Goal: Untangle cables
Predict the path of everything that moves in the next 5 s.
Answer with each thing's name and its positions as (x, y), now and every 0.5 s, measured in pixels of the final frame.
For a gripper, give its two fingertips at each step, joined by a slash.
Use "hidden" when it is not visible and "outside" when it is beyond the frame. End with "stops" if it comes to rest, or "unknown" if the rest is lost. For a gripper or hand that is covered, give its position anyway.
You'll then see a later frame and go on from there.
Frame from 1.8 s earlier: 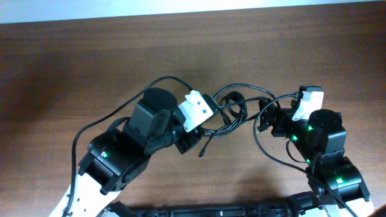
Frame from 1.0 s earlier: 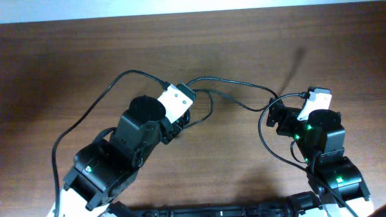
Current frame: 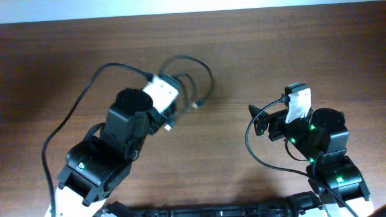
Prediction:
black cable with kink: (181, 90) (199, 97) (218, 103) (236, 110) (227, 102) (219, 98) (222, 99) (224, 106) (224, 116) (223, 123) (220, 124)
long black cable: (178, 96) (197, 102) (217, 108) (236, 113) (225, 104) (217, 100) (218, 104) (218, 114) (217, 127) (215, 136) (213, 138)
short black cable: (180, 92) (198, 97) (217, 103) (235, 108) (229, 100) (225, 94) (227, 97) (228, 101) (229, 105) (227, 110) (226, 112)
robot's left gripper: (149, 87)/(149, 87) (200, 104)/(200, 105) (222, 78)/(222, 78) (222, 85)/(222, 86) (181, 74)/(181, 74) (153, 90)/(165, 98) (144, 83)/(180, 101) (163, 89)/(196, 111) (183, 77)/(214, 103) (210, 75)/(234, 103) (224, 72)/(243, 100)
robot's right gripper: (251, 106)/(280, 96) (247, 95)/(265, 95) (222, 91)/(231, 99) (223, 97)/(223, 97) (225, 97)/(225, 97) (249, 79)/(249, 80) (255, 75)/(255, 75) (253, 74)/(253, 74) (245, 93)/(245, 92) (241, 105)/(241, 105) (238, 106)/(238, 106)

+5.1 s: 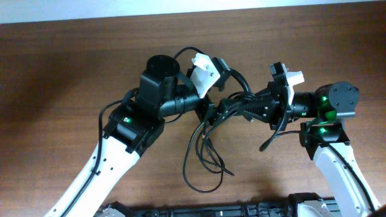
black cable with kink: (220, 124) (222, 124) (216, 119) (218, 118) (224, 121) (230, 125) (233, 122) (234, 119) (236, 118) (238, 119) (239, 120)
long black cable: (213, 139) (216, 139) (213, 132) (217, 129) (224, 132) (230, 136) (234, 132) (235, 129) (237, 128) (239, 128) (241, 128)
short black cable: (226, 112) (226, 112) (221, 109) (221, 107) (226, 111) (230, 116) (231, 115) (231, 112) (233, 112) (235, 113) (236, 114)
robot's left gripper: (227, 74)/(243, 100) (240, 91)/(241, 93) (229, 74)/(229, 75) (212, 61)/(212, 62) (213, 66)/(213, 66) (231, 79)/(231, 79) (235, 79)/(235, 79) (220, 70)/(220, 70) (224, 72)/(224, 72) (235, 81)/(235, 81) (204, 69)/(204, 69)
robot's right gripper: (237, 107)/(237, 107) (236, 103)/(236, 103) (237, 109)/(235, 101) (242, 90)/(243, 79) (237, 85)/(252, 76) (242, 83)/(251, 77) (243, 83)/(246, 80) (242, 87)/(242, 87) (238, 98)/(254, 84) (249, 90)/(249, 89) (243, 98)/(252, 90)

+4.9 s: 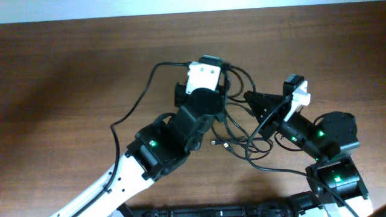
black cable with kink: (236, 118) (247, 125) (250, 125) (249, 125) (248, 125) (240, 120) (228, 112) (213, 120) (199, 128) (194, 130) (196, 129)
long black cable: (239, 127) (249, 134) (251, 134) (250, 133) (249, 133) (242, 128) (230, 121) (218, 127) (205, 133) stops
short black cable: (234, 112) (242, 121) (245, 121) (244, 120) (244, 120) (236, 115) (223, 107) (203, 113) (184, 119) (176, 119) (176, 119)
robot's left gripper: (207, 71)/(207, 71) (233, 85)/(233, 85) (241, 88)/(241, 88) (205, 76)/(205, 76) (232, 90)/(232, 90) (218, 77)/(218, 77) (192, 69)/(192, 69) (148, 59)/(195, 68) (105, 99)/(145, 94) (89, 112)/(125, 101) (92, 111)/(128, 101)
robot's right gripper: (246, 94)/(247, 94) (244, 97)/(259, 87) (251, 93)/(251, 92) (251, 97)/(254, 95) (243, 107)/(267, 91) (257, 98)/(257, 98) (257, 96)/(287, 92) (258, 95)/(288, 91) (230, 108)/(254, 95) (196, 138)/(210, 116) (185, 149)/(190, 125)

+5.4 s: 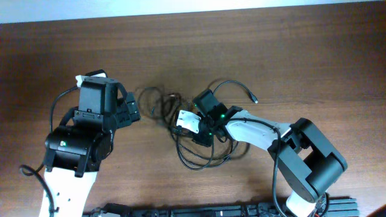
black cable with kink: (196, 128) (205, 121) (234, 100) (263, 79) (279, 60) (293, 41) (302, 34) (304, 45) (324, 74) (362, 124) (364, 128)
long black cable: (202, 134) (208, 131) (223, 133) (238, 134) (244, 136) (247, 138) (249, 140) (241, 137) (228, 135) (226, 137) (238, 146)
short black cable: (176, 118) (193, 112) (211, 115) (229, 119) (236, 121) (240, 124) (242, 125) (241, 120) (241, 114) (244, 121) (243, 127)
robot's left gripper: (92, 111)/(128, 101) (92, 112)/(128, 101) (111, 112)/(145, 104) (151, 114)/(179, 114) (153, 107)/(181, 109) (174, 114)/(200, 122) (208, 114)/(232, 133) (269, 143)/(275, 150) (217, 103)/(218, 103) (192, 102)/(221, 109) (179, 98)/(209, 107)
robot's right gripper: (188, 135)/(188, 135) (203, 99)/(203, 99) (281, 70)/(281, 70) (306, 46)/(306, 46) (319, 80)/(319, 80) (366, 24)/(366, 24) (339, 15)/(340, 15) (347, 17)/(347, 17) (385, 27)/(385, 28) outside outside

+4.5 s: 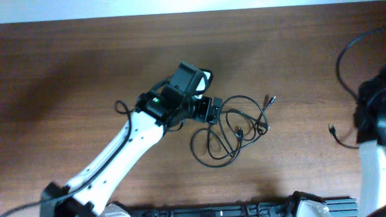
black cable with kink: (362, 124) (364, 128) (365, 131) stops
long black cable: (226, 137) (238, 146) (247, 154) (247, 154) (247, 154) (248, 154) (249, 154) (247, 151) (237, 107) (285, 65) (326, 45)
short black cable: (244, 121) (243, 127) (242, 133) (242, 133) (242, 133) (242, 133) (242, 133) (242, 130) (239, 109) (236, 105) (234, 102)
robot's left gripper: (192, 102)/(221, 109) (179, 98)/(209, 107) (161, 101)/(192, 107) (115, 98)/(150, 96) (98, 105)/(133, 99) stops
robot's right gripper: outside outside (385, 82)/outside (248, 98)/(265, 82) (209, 151)/(207, 130) (208, 155)/(206, 136) (209, 132)/(206, 111) (213, 129)/(213, 127) (192, 19)/(192, 18) outside outside

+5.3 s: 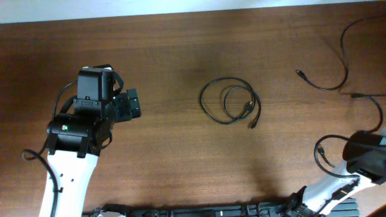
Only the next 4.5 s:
long black cable: (344, 54) (352, 63) stops
short black cable: (234, 102) (234, 102) (234, 102) (234, 102) (237, 91) (253, 33) (315, 29) (339, 43) stops
robot's right gripper: outside outside (286, 44)/(308, 52) (245, 97)/(266, 83) (243, 91)/(250, 87) (263, 19)/(264, 19) (358, 13)/(359, 13) (332, 33)/(351, 41) (337, 45)/(371, 58) (337, 46)/(371, 58)

